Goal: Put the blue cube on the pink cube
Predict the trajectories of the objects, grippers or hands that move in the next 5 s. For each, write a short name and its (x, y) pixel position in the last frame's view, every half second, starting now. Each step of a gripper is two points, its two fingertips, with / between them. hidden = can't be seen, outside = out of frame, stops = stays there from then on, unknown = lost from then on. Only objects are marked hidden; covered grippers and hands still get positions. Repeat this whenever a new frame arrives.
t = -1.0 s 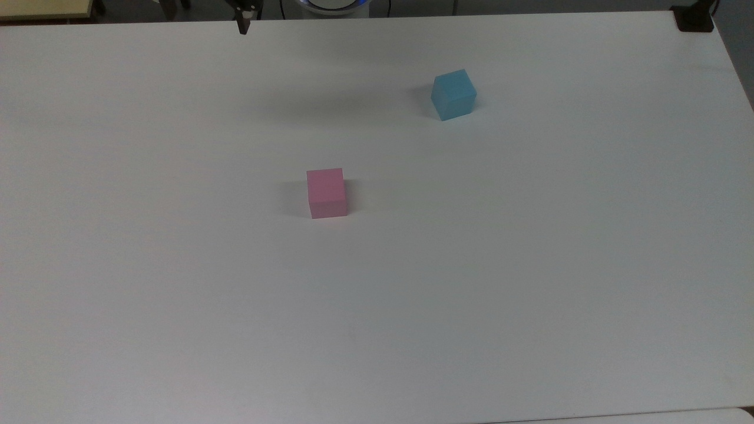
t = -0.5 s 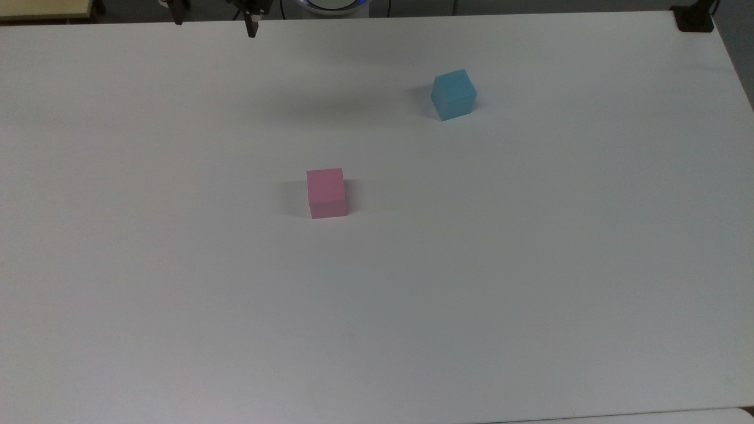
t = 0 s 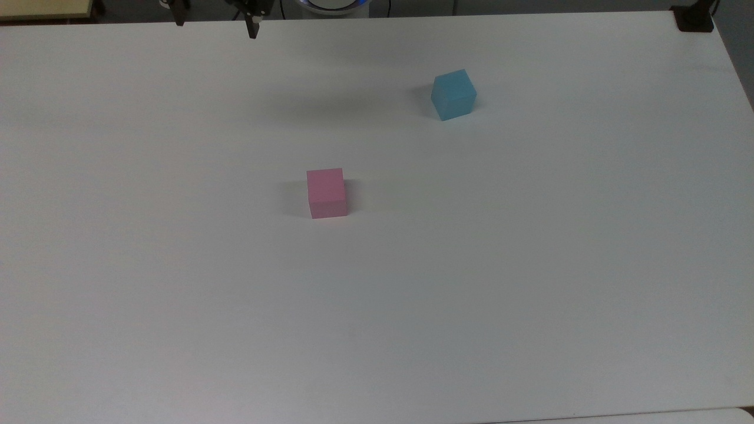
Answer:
blue cube: (454, 94) (454, 94) (454, 94) (454, 94) (454, 94) (454, 94) (454, 94) (454, 94) (458, 93) (418, 68) (353, 105)
gripper: (188, 24)/(253, 35) (208, 31)/(272, 39) (226, 48)/(292, 52) (293, 91)/(357, 87) (292, 123)/(349, 115) (388, 89)/(439, 72) (444, 81)/(488, 64) (440, 97)/(480, 80) (448, 98)/(473, 88) (407, 63)/(438, 56) (328, 96)/(364, 93)

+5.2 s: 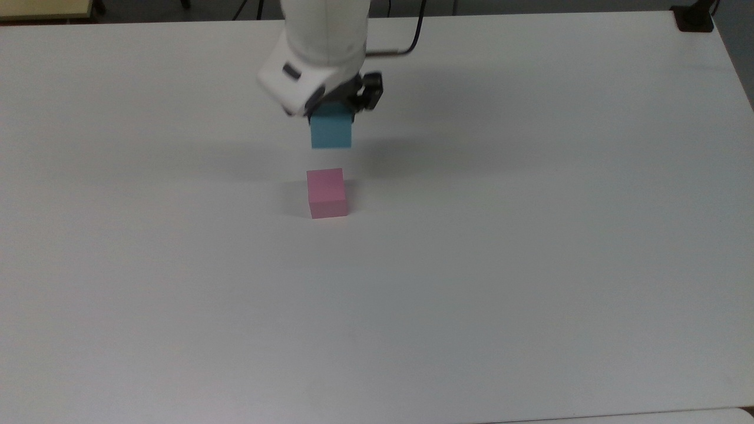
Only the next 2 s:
blue cube: (331, 122) (328, 167) (327, 176) stops
gripper: (313, 122)/(348, 120) (313, 164)/(346, 162) (310, 176)/(343, 173) (297, 175)/(350, 169) (262, 74)/(326, 72)

